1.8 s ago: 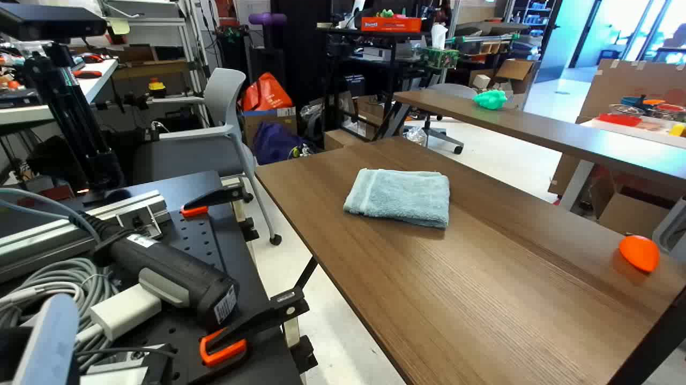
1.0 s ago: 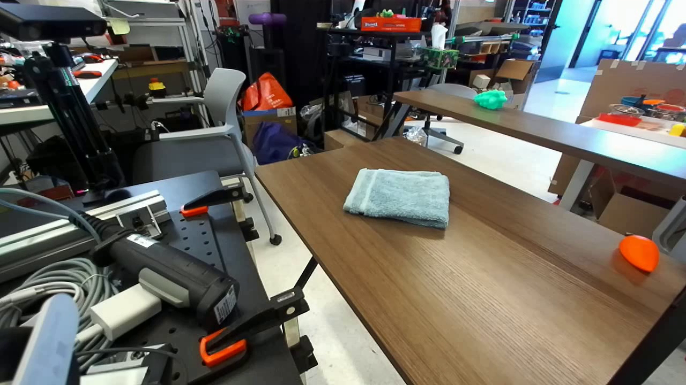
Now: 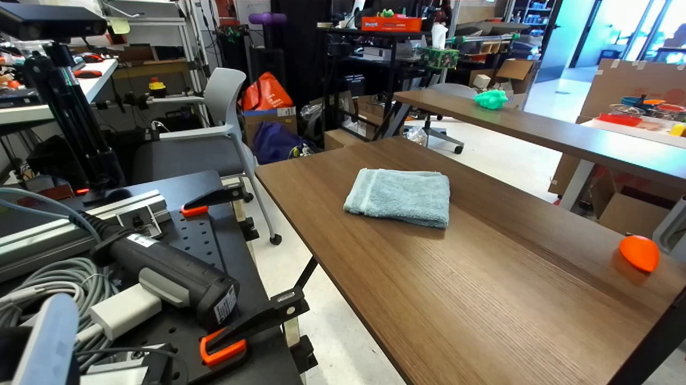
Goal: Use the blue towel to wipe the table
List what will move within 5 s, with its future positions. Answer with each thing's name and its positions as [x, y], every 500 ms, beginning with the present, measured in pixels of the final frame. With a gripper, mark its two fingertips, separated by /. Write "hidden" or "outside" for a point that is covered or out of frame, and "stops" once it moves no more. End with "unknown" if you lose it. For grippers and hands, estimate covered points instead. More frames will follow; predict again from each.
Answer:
gripper: outside [438, 31]/[457, 15] [438, 36]/[459, 21] [416, 106]/[442, 93] [420, 139]/[448, 127] [415, 158]/[445, 147] [420, 170]/[450, 157] [420, 170]/[450, 157] [419, 170]/[449, 157] [398, 170]/[430, 157] [395, 203]/[427, 189]

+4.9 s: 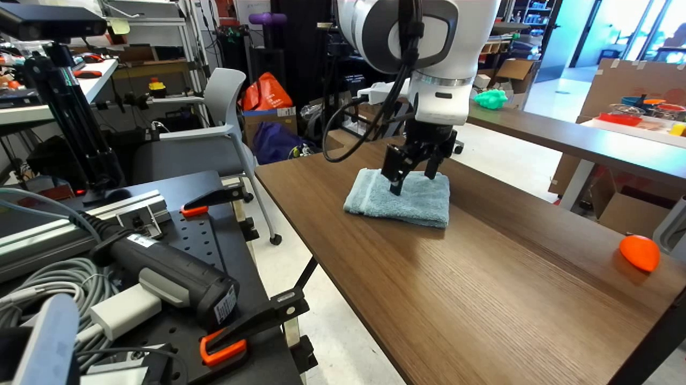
blue towel: [399, 197] [402, 202] [412, 208] [472, 225] [529, 257] [535, 291] [528, 309] [490, 301] [427, 271] [371, 226] [342, 199]
gripper: [396, 193]/[428, 178] [400, 214]/[431, 198] [401, 214]/[433, 200] [465, 248]/[512, 239] [510, 275]/[564, 265] [528, 324]/[569, 296] [519, 361]/[537, 310] [461, 344]/[477, 302] [412, 322]/[422, 288] [342, 250]/[355, 231] [324, 229]/[339, 213]

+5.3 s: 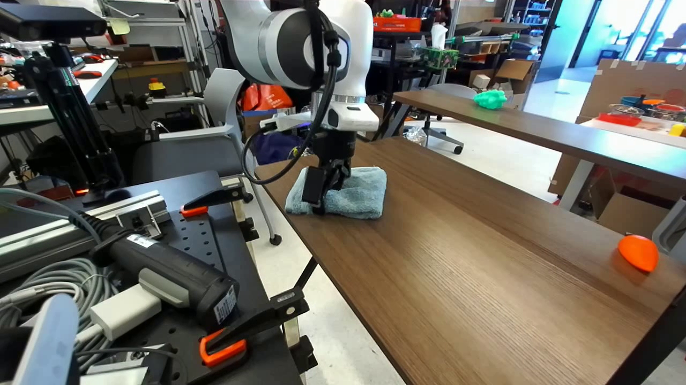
blue towel: [338, 191] [350, 179] [400, 181] [437, 187] [435, 188] [433, 189] [423, 184] [395, 174] [387, 171] [385, 169] [379, 158]
gripper: [318, 219]/[335, 203] [324, 199]/[345, 184] [367, 196]/[395, 186] [414, 176]/[445, 171] [414, 172]/[447, 170] [395, 197]/[428, 197] [395, 197]/[428, 195] [367, 193]/[393, 182] [350, 190]/[371, 175] [354, 190]/[376, 174] [351, 176]/[373, 161]

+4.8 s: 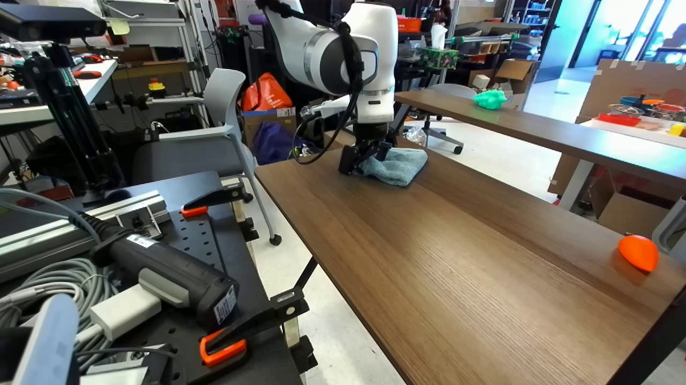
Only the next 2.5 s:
blue towel: [387, 165] [371, 150] [412, 159] [445, 174] [438, 184] [428, 187]
gripper: [358, 184]/[381, 169] [341, 168]/[360, 152] [370, 174]/[392, 157] [421, 196]/[448, 176] [405, 199]/[429, 176] [391, 187]/[417, 159]

